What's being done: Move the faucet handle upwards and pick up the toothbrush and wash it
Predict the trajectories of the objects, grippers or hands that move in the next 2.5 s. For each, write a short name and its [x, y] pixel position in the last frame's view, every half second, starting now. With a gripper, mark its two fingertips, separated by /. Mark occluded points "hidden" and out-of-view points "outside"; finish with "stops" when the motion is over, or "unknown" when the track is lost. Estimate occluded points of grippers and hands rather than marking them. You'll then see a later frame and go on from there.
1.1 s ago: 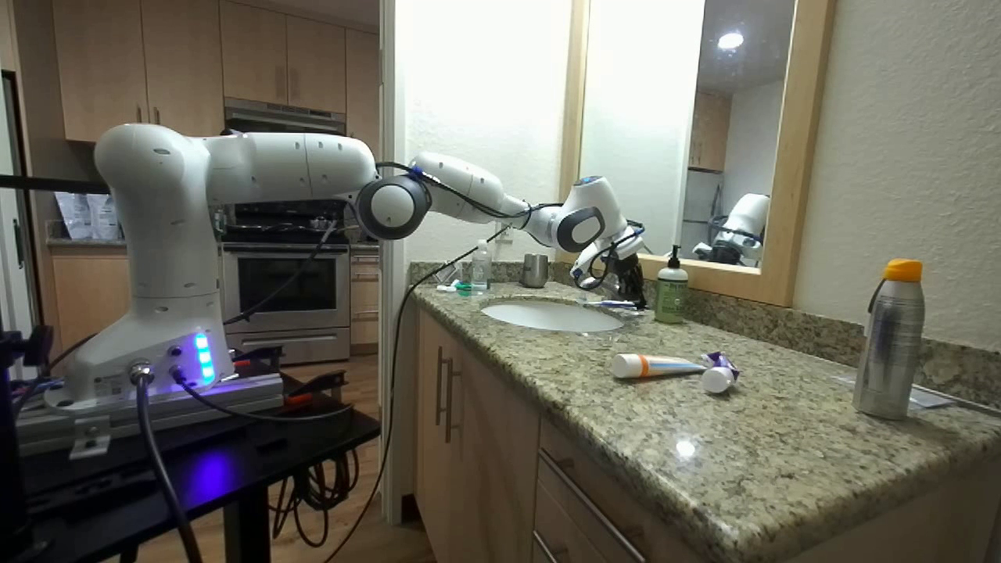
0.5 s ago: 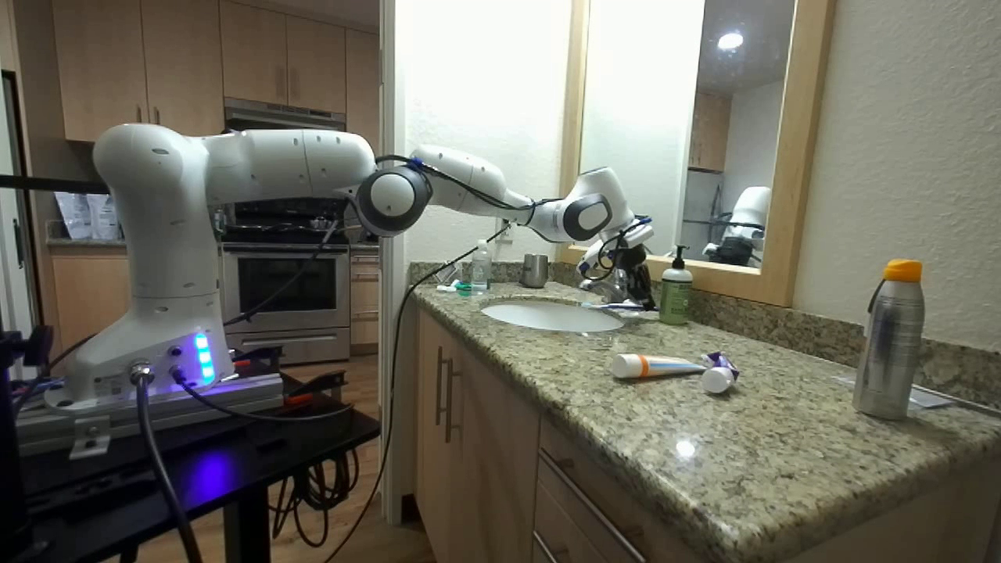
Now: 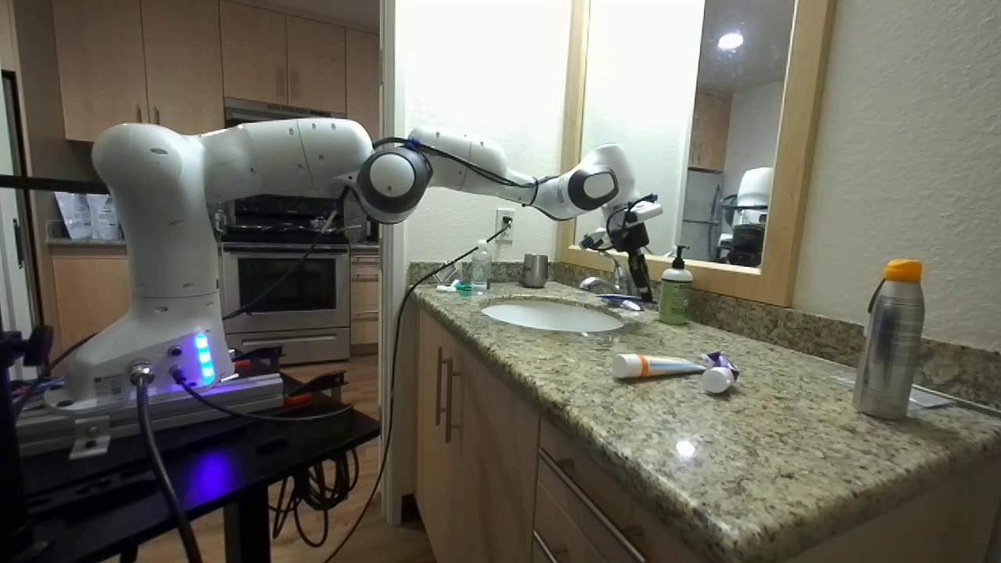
blue and white toothbrush: [626, 297] [637, 287] [657, 298] [677, 310] [682, 331] [683, 339]
gripper: [648, 301]/[648, 300] [663, 292]/[664, 291] [699, 295]/[700, 294] [715, 318]/[718, 316] [710, 350]/[713, 348] [687, 341]/[709, 332]

